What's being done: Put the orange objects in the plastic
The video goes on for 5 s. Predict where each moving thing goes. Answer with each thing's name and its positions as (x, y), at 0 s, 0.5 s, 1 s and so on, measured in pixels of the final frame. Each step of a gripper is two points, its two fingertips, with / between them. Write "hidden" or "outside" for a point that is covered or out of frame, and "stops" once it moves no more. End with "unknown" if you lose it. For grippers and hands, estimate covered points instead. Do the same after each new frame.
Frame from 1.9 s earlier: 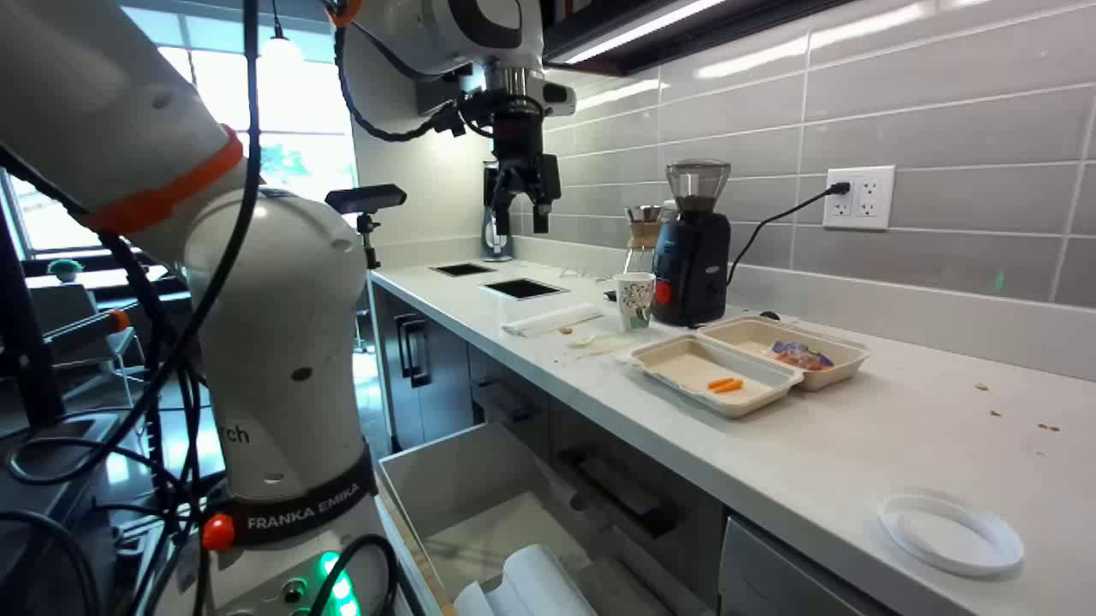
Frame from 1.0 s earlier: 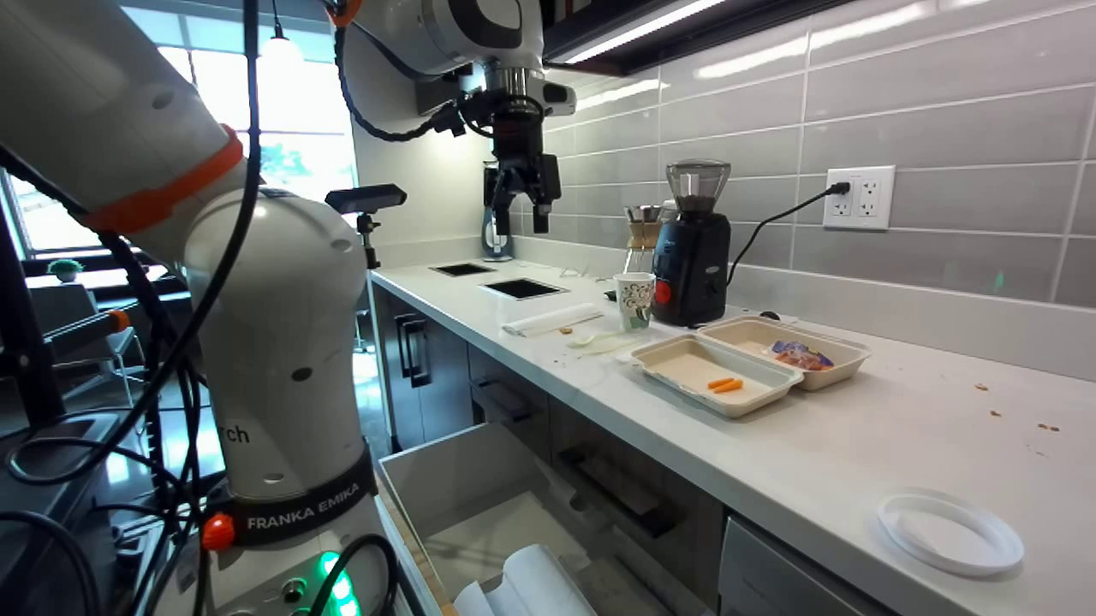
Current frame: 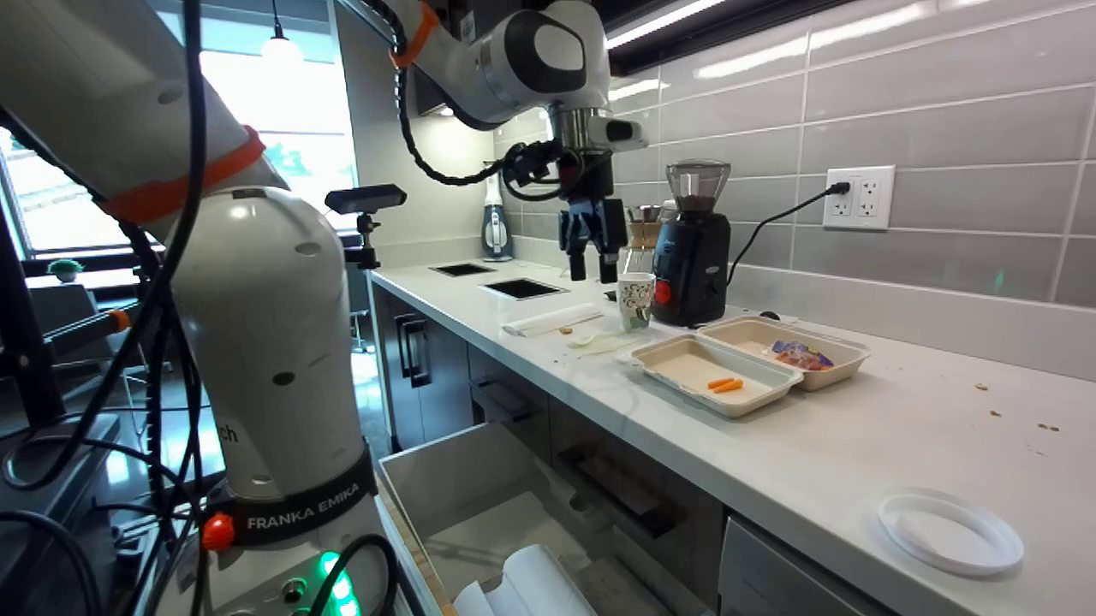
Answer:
gripper: (611, 283)/(581, 282) (640, 308)/(613, 301) (645, 307)/(617, 301) (671, 317)/(638, 310) (681, 329)/(644, 318) (685, 343)/(646, 331) (692, 355)/(653, 342) (703, 361)/(662, 349) (714, 370)/(673, 358) (727, 375)/(687, 362) (729, 382)/(696, 370)

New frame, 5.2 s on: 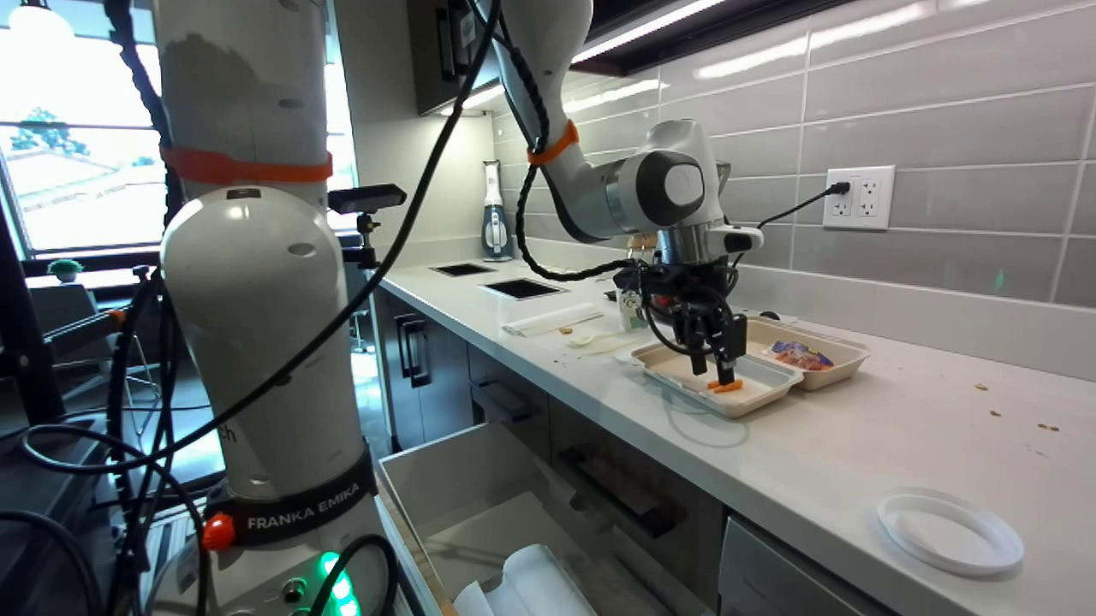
gripper: (727, 383)/(701, 373) (731, 386)/(707, 377) (731, 389)/(713, 382) (733, 390)/(714, 382) (732, 387)/(716, 380) (733, 385)/(716, 378) (731, 387)/(717, 381) (729, 389)/(720, 385) (734, 384)/(726, 381) (740, 370)/(731, 367) (748, 371)/(722, 361)

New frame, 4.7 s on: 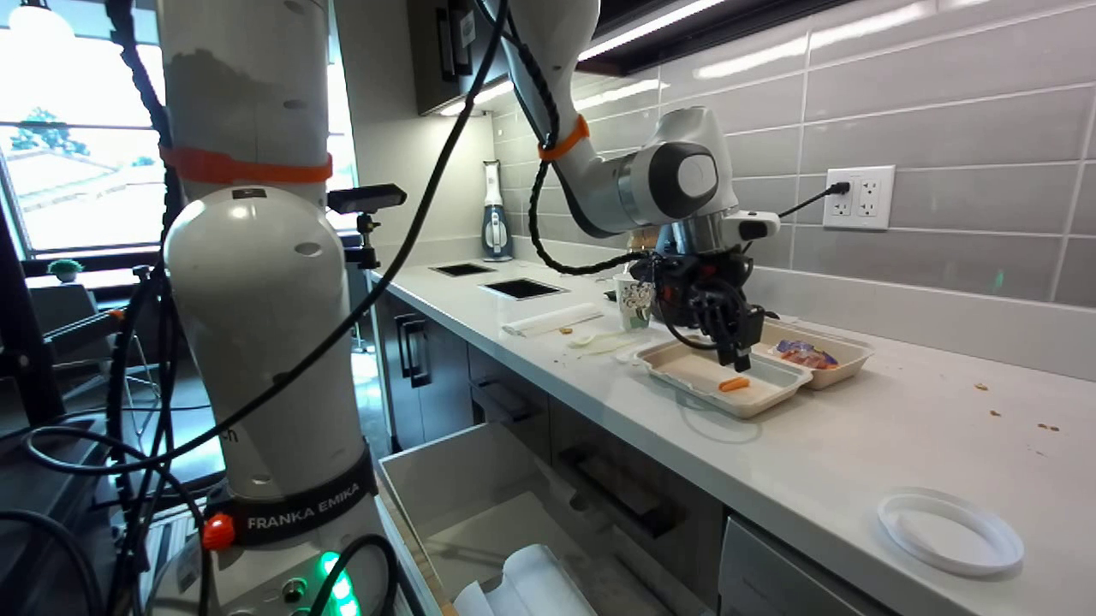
orange baby carrot: (731, 383) (731, 383) (731, 383) (735, 382) (738, 381) (738, 378) (736, 356) (735, 340) (740, 336) (758, 333) (772, 377)
orange baby carrot: (736, 385) (736, 385) (736, 385) (740, 384) (743, 383) (743, 380) (741, 358) (740, 342) (745, 338) (764, 334) (784, 374)
gripper: (743, 369)/(729, 364) (751, 372)/(715, 359) (750, 383)/(711, 368) (747, 391)/(718, 379) (740, 387)/(732, 384) (739, 384)/(732, 380) (741, 363)/(733, 360) (738, 341)/(731, 338) (739, 341)/(731, 338) (765, 338)/(757, 335) (771, 330)/(762, 327)

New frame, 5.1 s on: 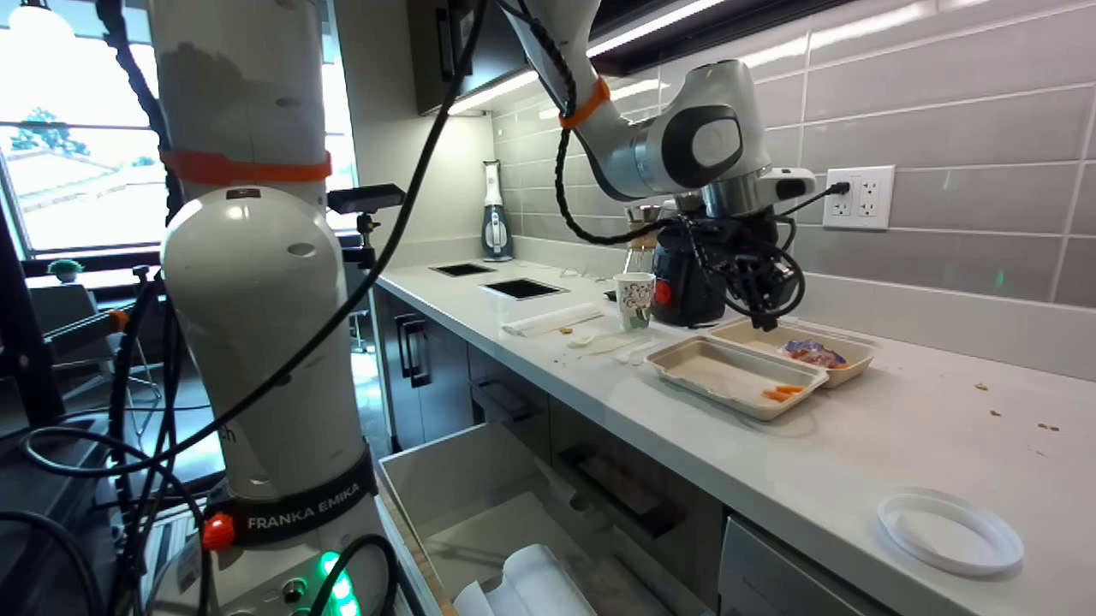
gripper: (771, 329)/(761, 326) (773, 340)/(752, 334) (766, 360)/(733, 346) (769, 378)/(750, 360) (771, 380)/(770, 364) (771, 388)/(781, 372) (774, 394)/(788, 374) (771, 403)/(789, 383) (775, 406)/(792, 384) (782, 408)/(790, 396) (790, 404)/(792, 401)

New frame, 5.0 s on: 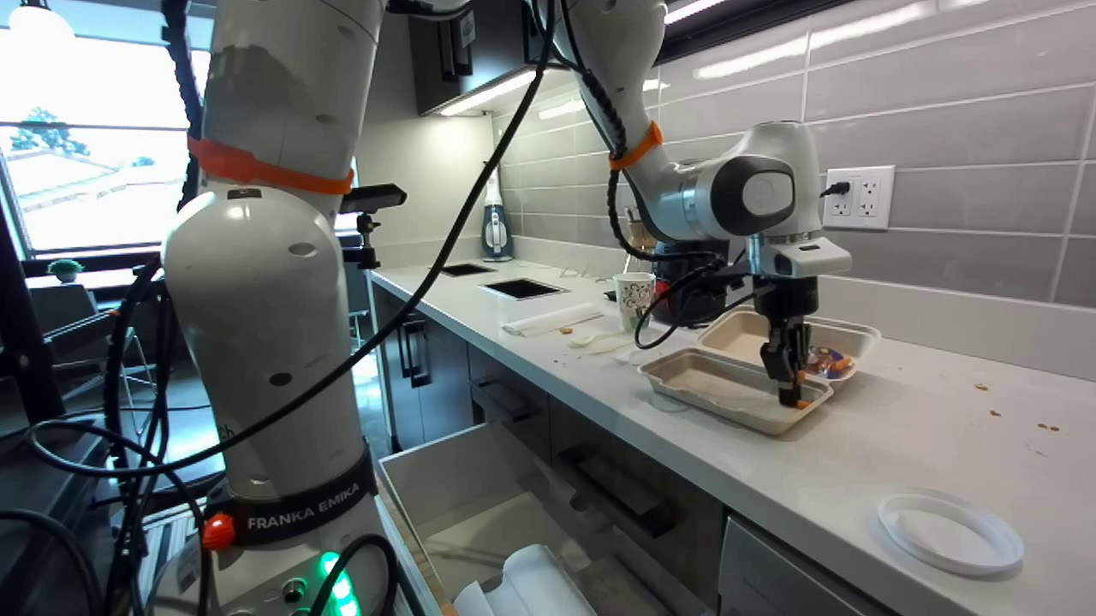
orange baby carrot: (795, 400) (797, 388) (799, 376) (801, 364) stops
orange baby carrot: (795, 378) (796, 366) (797, 354) (798, 341) (794, 320) (789, 317) (788, 323) (793, 343) (794, 348) (797, 353) (800, 356)
gripper: (790, 404)/(792, 401) (791, 400)/(793, 397) (795, 385)/(797, 382) (796, 369)/(797, 366) (793, 349)/(793, 346) (787, 342)/(786, 339) (785, 348)/(783, 345) (790, 355)/(789, 352) (794, 353)/(793, 351) (797, 359)/(796, 356) (802, 361)/(801, 358)

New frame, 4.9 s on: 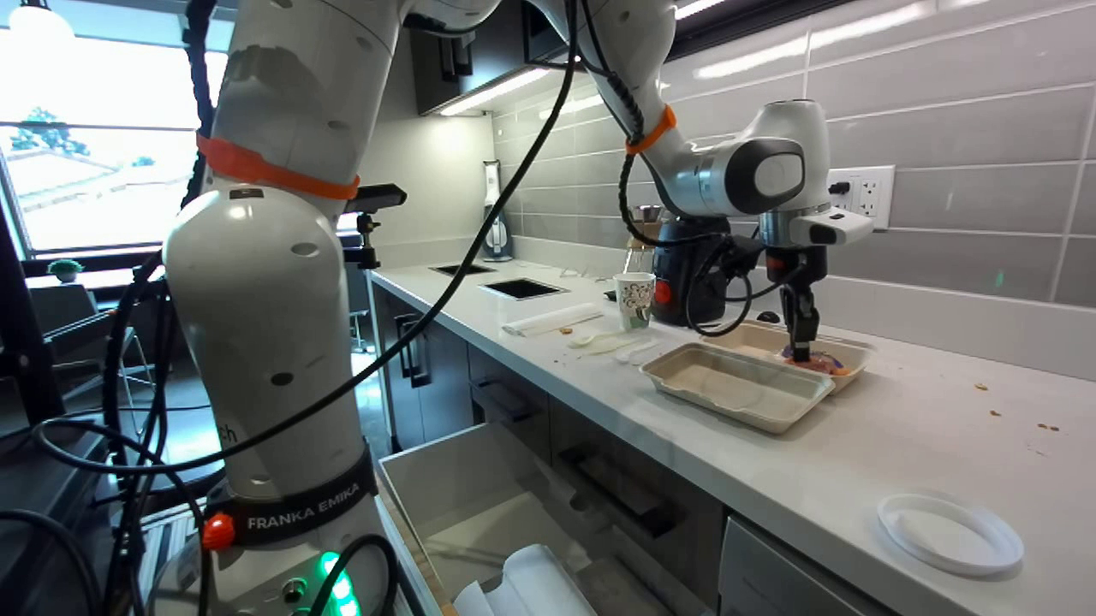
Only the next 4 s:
gripper: (802, 361)/(800, 358) (801, 359)/(800, 356) (795, 364)/(794, 361) (797, 361)/(795, 358) (800, 365)/(795, 354) (799, 360)/(799, 360) (804, 347)/(801, 342) (805, 322)/(774, 308) (797, 292)/(744, 286)

